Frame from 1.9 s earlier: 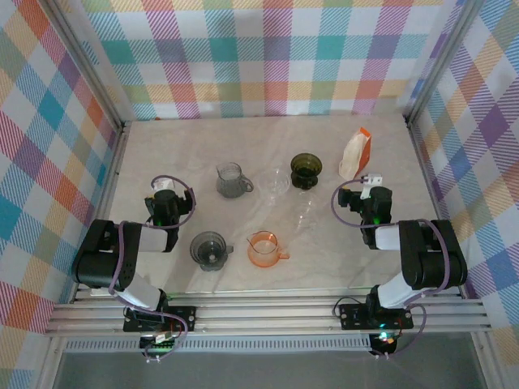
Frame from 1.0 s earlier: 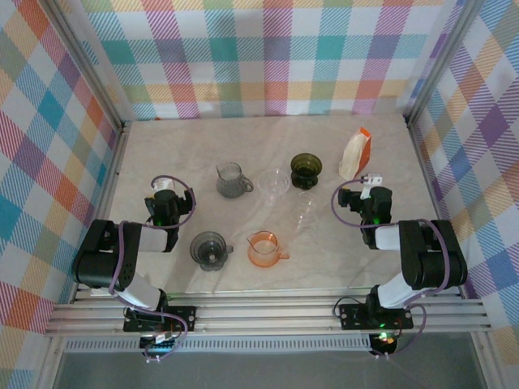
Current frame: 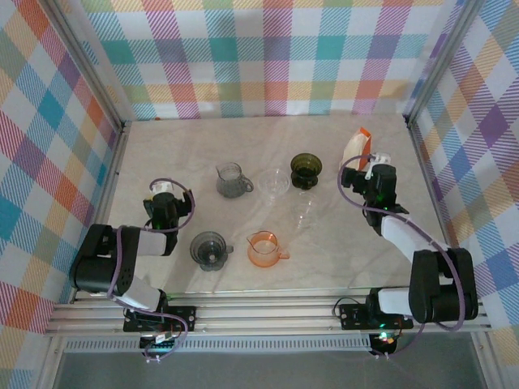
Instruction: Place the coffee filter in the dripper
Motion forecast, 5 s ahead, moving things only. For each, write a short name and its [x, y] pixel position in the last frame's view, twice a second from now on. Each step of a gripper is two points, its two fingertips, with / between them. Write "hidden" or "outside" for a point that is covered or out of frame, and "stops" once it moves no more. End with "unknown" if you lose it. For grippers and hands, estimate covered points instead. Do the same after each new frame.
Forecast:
grey glass dripper: [210, 250] [210, 250] [210, 250] [210, 250] [210, 250] [210, 246] [220, 241] [248, 234] [259, 238] [261, 237] [263, 236]
robot's left gripper: [157, 197]/[184, 191] [129, 186]/[151, 164] [145, 194]/[161, 170] [167, 221]/[182, 200] [169, 232]/[184, 211] [168, 233]/[184, 212] [166, 222]/[182, 202] [194, 219]/[213, 204] [185, 218]/[203, 203] stops
robot's right gripper: [349, 169]/[378, 173] [360, 168]/[386, 183] [296, 186]/[322, 187] [227, 231]/[248, 216] [216, 249]/[229, 237] [216, 241]/[220, 238] [228, 219]/[229, 218] [262, 214]/[263, 214] [271, 228]/[272, 228] [274, 226]/[275, 225] [268, 225]/[287, 224]

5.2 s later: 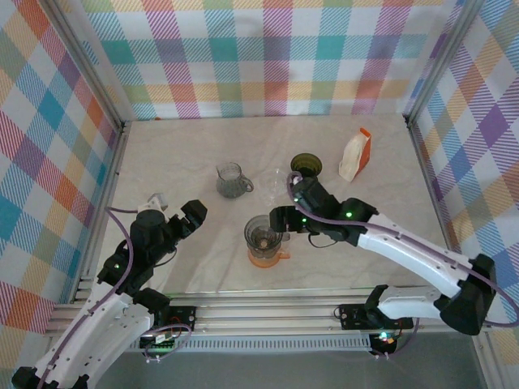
orange pack of coffee filters: [356, 154] [356, 154] [356, 154] [356, 154] [351, 154] [348, 159] stops
robot's left gripper: [183, 220]/[202, 205] [192, 226]/[210, 211] [192, 223]/[209, 211] [194, 224]/[211, 212] [194, 224]/[211, 212] [194, 224]/[212, 212] stops
robot's right gripper: [275, 218]/[297, 216] [337, 174]/[353, 180] [357, 162]/[370, 168] [357, 155]/[366, 158] [360, 156]/[361, 156] [358, 160]/[359, 160] [353, 163]/[361, 162] [352, 151]/[359, 153] [340, 150]/[344, 151] [340, 149]/[345, 150] [339, 155]/[345, 155]

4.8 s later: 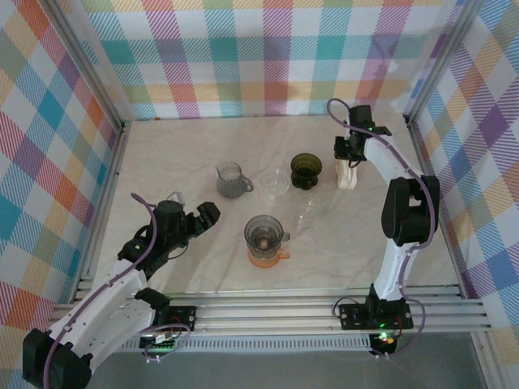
orange pack of coffee filters: [346, 162] [346, 162] [346, 162] [346, 162] [342, 158] [342, 152] [338, 152] [339, 152] [341, 153] [347, 155] [350, 154]
white paper coffee filter: [346, 165] [346, 165] [346, 165] [346, 165] [343, 162] [342, 158] [339, 160] [338, 159] [340, 159] [346, 162] [349, 161]
robot's right gripper: [339, 153]/[344, 154] [339, 154]/[344, 155] [340, 152]/[344, 152] [341, 155]/[342, 155] [342, 150]/[342, 150] [342, 151]/[342, 151] [338, 155]/[338, 155] [341, 150]/[341, 150] [342, 153]/[342, 153] [349, 154]/[349, 154] [352, 152]/[353, 152]

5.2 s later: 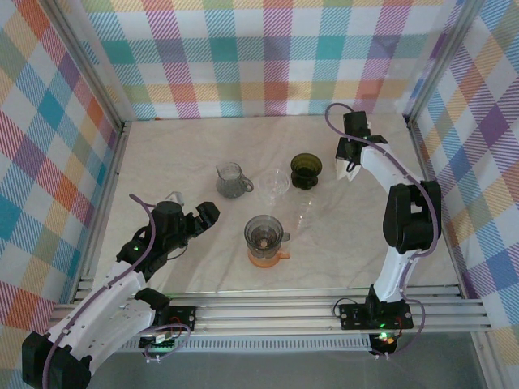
white paper coffee filter: [348, 160] [345, 160] [345, 160] [345, 161] [343, 162] [342, 163] [342, 164] [342, 164] [343, 166] [343, 171] [337, 182]
robot's right gripper: [352, 152]/[352, 152] [346, 152]/[352, 154] [343, 151]/[353, 155] [342, 152]/[352, 156] [343, 150]/[355, 153] [342, 158]/[354, 159] [345, 162]/[356, 162] [345, 165]/[351, 164] [348, 165]/[348, 165] [358, 170]/[358, 170] [361, 180]/[361, 180]

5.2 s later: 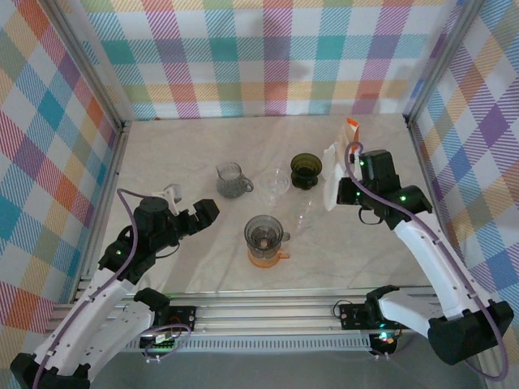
white paper coffee filter: [335, 186] [287, 216] [271, 223] [268, 225] [264, 226] stops
robot's right gripper: [342, 187]/[342, 187] [296, 211]/[296, 211] [280, 219]/[281, 219] [277, 220]/[277, 220] [273, 215]/[290, 213] [309, 182]/[327, 179] [325, 156]/[340, 157] [321, 142]/[340, 146] [324, 144]/[338, 148] [334, 146]/[338, 146] [342, 145]/[343, 145]

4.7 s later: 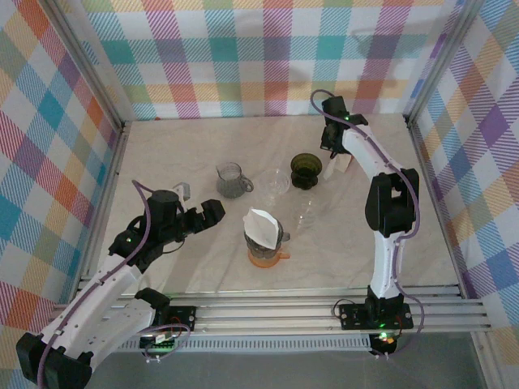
robot's right gripper: [338, 145]/[339, 146] [345, 145]/[346, 145] [347, 143]/[348, 144] [348, 137]/[350, 137] [341, 138]/[352, 141] [342, 132]/[359, 136] [331, 154]/[340, 157] [328, 154]/[336, 156] [340, 148]/[346, 150] [338, 150]/[346, 153] [338, 148]/[352, 154]

